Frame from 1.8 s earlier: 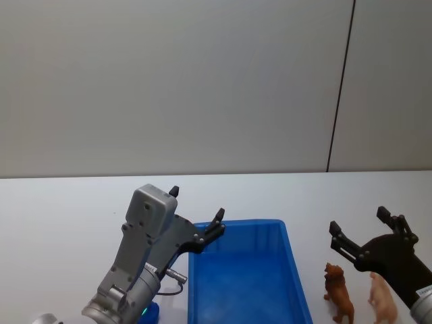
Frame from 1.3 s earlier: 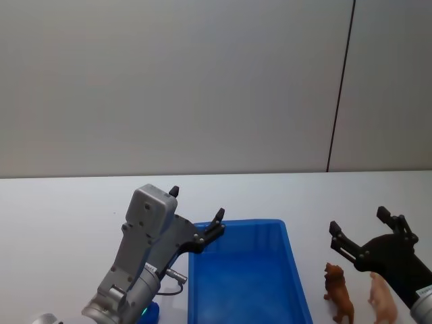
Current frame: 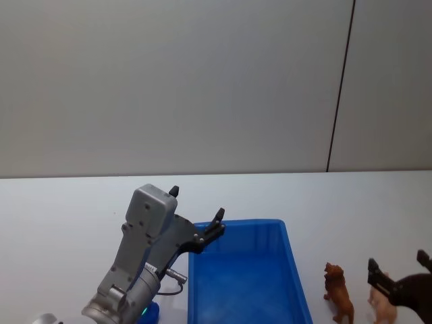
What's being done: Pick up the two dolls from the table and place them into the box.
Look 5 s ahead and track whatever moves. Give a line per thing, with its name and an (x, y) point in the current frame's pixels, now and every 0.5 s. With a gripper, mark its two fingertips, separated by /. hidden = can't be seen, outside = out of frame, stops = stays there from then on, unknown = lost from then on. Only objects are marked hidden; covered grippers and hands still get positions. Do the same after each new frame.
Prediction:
pink toy pig: (383, 299) (383, 299) (383, 299) (386, 291) (372, 283) (332, 287) (293, 292) (263, 304) (261, 313) stops
robot's right gripper: (370, 263)/(417, 254) (368, 293)/(412, 285) (365, 309)/(401, 303) (379, 308)/(396, 305) (376, 280)/(393, 275) (343, 258)/(360, 251) (292, 259)/(307, 249) (261, 268)/(290, 248) (272, 269)/(310, 246) (310, 273)/(351, 255) (330, 289)/(373, 274)

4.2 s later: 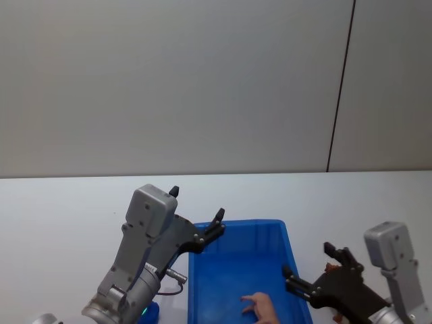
brown toy lion: (338, 293) (338, 293) (338, 293) (338, 293) (338, 285) (326, 265) (295, 243) (248, 274) (240, 268) stops
robot's right gripper: (285, 269)/(325, 248) (322, 279)/(365, 262) (329, 297)/(372, 282) (324, 311)/(355, 299) (334, 307)/(346, 303) (329, 277)/(340, 273) (293, 256)/(304, 251) (258, 255)/(278, 244) (258, 253)/(295, 235) (295, 255)/(337, 241) (313, 260)/(357, 247)

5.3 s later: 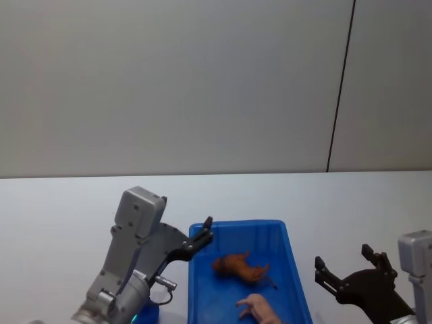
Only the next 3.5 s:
small blue rounded toy: (144, 310) (144, 310) (144, 310) (144, 310) (141, 310) (143, 295) (159, 267) (177, 251)
robot's left gripper: (162, 201)/(205, 221) (140, 230)/(183, 245) (128, 259)/(170, 273) (127, 284)/(162, 296) (133, 295)/(149, 301) (136, 282)/(147, 286) (156, 250)/(164, 253) (194, 233)/(201, 237)

